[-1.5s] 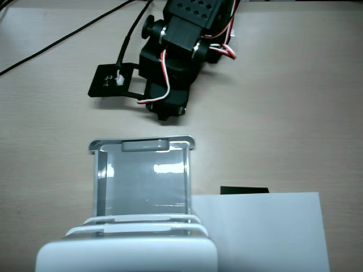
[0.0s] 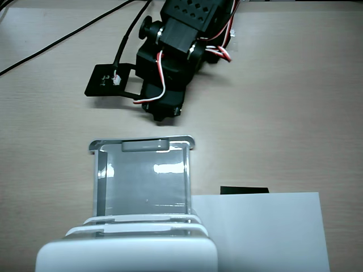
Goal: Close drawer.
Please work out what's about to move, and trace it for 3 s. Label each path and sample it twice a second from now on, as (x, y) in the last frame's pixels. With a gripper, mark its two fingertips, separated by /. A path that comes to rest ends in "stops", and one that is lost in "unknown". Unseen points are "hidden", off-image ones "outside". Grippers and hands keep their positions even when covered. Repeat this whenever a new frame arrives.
translucent gray drawer: (142, 178) (142, 178) (141, 203) (140, 237) (140, 252) stops
gripper: (157, 120)/(157, 120) (152, 125)/(152, 126) (147, 151)/(147, 152) (151, 196)/(151, 197) (148, 210)/(148, 210) (156, 167)/(156, 168) (149, 160)/(149, 161)

